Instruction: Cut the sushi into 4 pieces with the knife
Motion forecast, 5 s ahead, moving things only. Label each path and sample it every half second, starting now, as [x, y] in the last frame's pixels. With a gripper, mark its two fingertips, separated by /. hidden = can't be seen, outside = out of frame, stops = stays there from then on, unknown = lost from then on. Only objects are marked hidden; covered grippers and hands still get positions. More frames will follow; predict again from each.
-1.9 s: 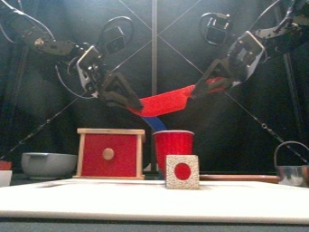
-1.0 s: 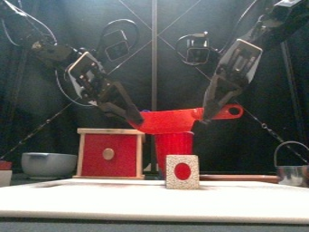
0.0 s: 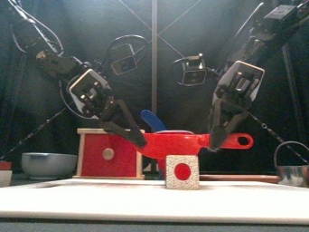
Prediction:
red plastic knife: [189, 144] [190, 144] [191, 143] [191, 145] [190, 150] [191, 150] [192, 151] [194, 152] [194, 132] [194, 133] [195, 139]
left gripper: [145, 146]/[143, 144] [144, 145]/[142, 143] [143, 145]/[141, 143] [142, 148]/[140, 146] [141, 154]/[140, 152] [144, 154]/[142, 152] [146, 155]/[144, 153] [149, 155]/[147, 154] [146, 137]/[144, 136] [143, 139]/[141, 137] [142, 143]/[140, 141]
right gripper: [214, 150]/[211, 149] [215, 150]/[212, 149] [217, 149]/[214, 148] [218, 151]/[214, 150] [217, 155]/[214, 155] [218, 156]/[214, 155] [218, 156]/[215, 155] [219, 157]/[215, 156] [221, 135]/[218, 134] [223, 138]/[220, 137] [225, 145]/[221, 144]

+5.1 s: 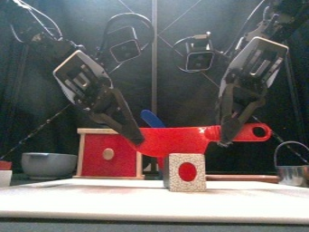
red plastic knife: [195, 138] [196, 136] [196, 137] [196, 140] [197, 152] [197, 164] [198, 169] [198, 169] [191, 149] [196, 141] [199, 137]
left gripper: [141, 143]/[140, 141] [141, 140]/[139, 138] [141, 139]/[139, 138] [142, 143]/[141, 141] [142, 155]/[140, 153] [141, 167]/[140, 165] [142, 173]/[140, 170] [143, 173]/[141, 171] [142, 156]/[140, 154] [142, 147]/[141, 145] [143, 142]/[141, 140]
right gripper: [225, 144]/[222, 144] [226, 143]/[223, 142] [227, 144]/[224, 143] [229, 146]/[225, 146] [230, 159]/[226, 158] [230, 171]/[227, 169] [231, 176]/[227, 174] [229, 176]/[226, 174] [219, 153]/[216, 152] [227, 145]/[223, 145] [233, 143]/[229, 143]

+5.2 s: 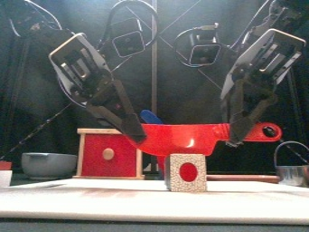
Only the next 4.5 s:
red plastic knife: [200, 138] [200, 137] [200, 136] [200, 143] [200, 154] [202, 160] [204, 166] [203, 164] [200, 156] [201, 146]
left gripper: [143, 141]/[141, 140] [142, 142]/[140, 140] [141, 143]/[140, 141] [140, 152]/[139, 149] [140, 162]/[139, 160] [141, 167]/[140, 165] [142, 172]/[141, 170] [143, 169]/[141, 167] [143, 159]/[141, 157] [142, 143]/[141, 141]
right gripper: [235, 144]/[231, 144] [236, 143]/[232, 142] [237, 141]/[232, 141] [236, 148]/[232, 147] [236, 159]/[232, 158] [239, 167]/[234, 166] [241, 175]/[236, 174] [238, 173]/[233, 172] [232, 165]/[227, 164] [234, 159]/[229, 158]

